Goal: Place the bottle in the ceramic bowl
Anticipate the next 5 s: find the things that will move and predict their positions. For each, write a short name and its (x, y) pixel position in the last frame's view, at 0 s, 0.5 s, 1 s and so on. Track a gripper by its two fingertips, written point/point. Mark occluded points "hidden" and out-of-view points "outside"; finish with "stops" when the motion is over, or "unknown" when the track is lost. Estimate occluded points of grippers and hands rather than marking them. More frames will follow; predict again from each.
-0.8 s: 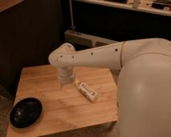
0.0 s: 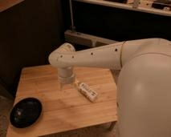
white labeled plastic bottle: (87, 92) (87, 92) (87, 92) (87, 92) (87, 92) (87, 92) (87, 92) (87, 92) (87, 92) (85, 91) (80, 92)
robot's right gripper: (60, 89)/(77, 87) (60, 89)/(77, 87) (60, 89)/(77, 87) (63, 86)/(79, 84) (75, 77)/(90, 74) (81, 73)/(94, 70) (80, 76)/(93, 72) (81, 85)/(93, 80) (81, 89)/(92, 84) (80, 94)/(90, 88) (79, 93)/(83, 91)

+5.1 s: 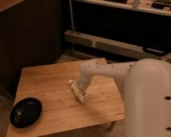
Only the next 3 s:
white labeled plastic bottle: (79, 92) (60, 95) (41, 98) (35, 105) (33, 109) (31, 111) (30, 113)
robot's right gripper: (78, 92)/(80, 91) (58, 89)/(59, 88) (42, 96)/(43, 95) (33, 108)/(37, 104) (32, 115)/(43, 102) (31, 116)/(43, 103) (31, 116)/(43, 103)

